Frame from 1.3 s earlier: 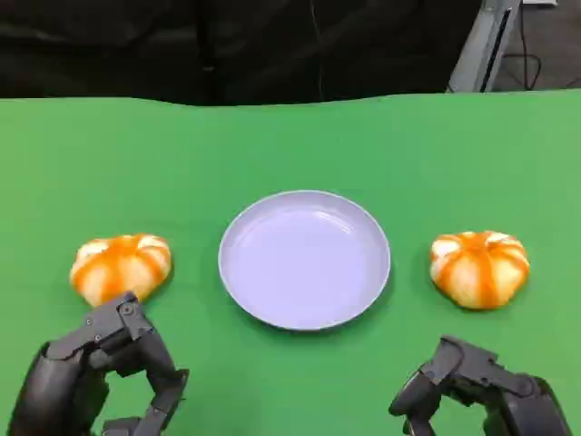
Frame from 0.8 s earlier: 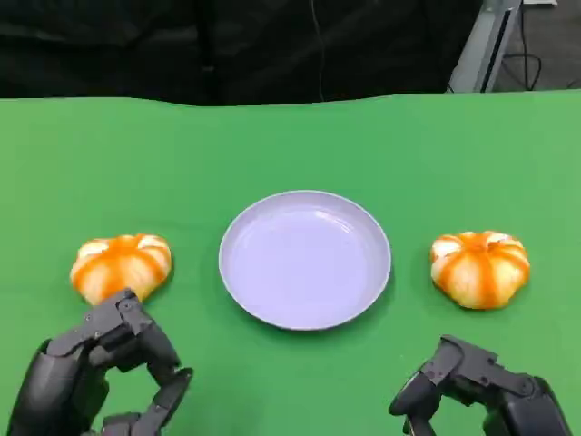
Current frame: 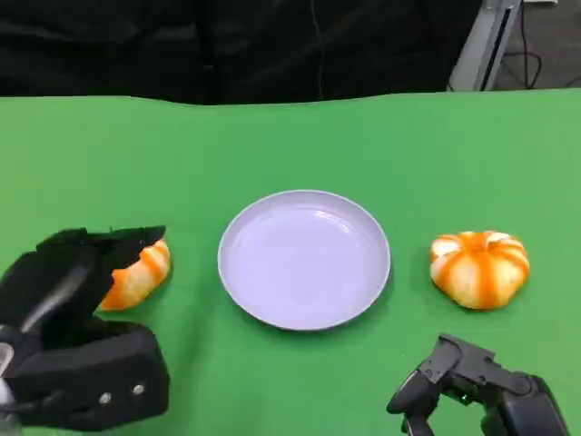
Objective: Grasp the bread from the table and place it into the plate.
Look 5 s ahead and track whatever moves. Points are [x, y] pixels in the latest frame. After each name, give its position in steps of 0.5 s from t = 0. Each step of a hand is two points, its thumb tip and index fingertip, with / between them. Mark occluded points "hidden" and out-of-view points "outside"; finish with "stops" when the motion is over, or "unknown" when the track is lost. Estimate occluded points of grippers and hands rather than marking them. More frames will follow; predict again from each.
orange-striped round bread: [121, 270] [121, 270] [136, 269] [171, 237] [224, 219] [247, 221] [303, 224] [305, 247] [307, 270] [301, 275] [294, 277]
left robot hand: [127, 334]/[163, 231] [143, 302]/[143, 233] [153, 294]/[150, 239] [178, 262]/[182, 210] [225, 246]/[237, 191] [247, 248]/[261, 193] [302, 251]/[320, 200] [301, 270]/[322, 204] [301, 289]/[324, 208] [293, 291]/[327, 191] [294, 293]/[317, 188]

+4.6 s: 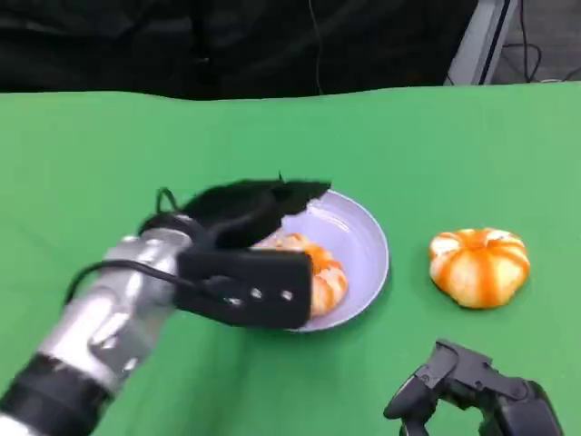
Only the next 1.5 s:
left robot hand: [291, 291]/[328, 186] [294, 293]/[314, 188] [219, 344]/[235, 319] [174, 374]/[187, 397]

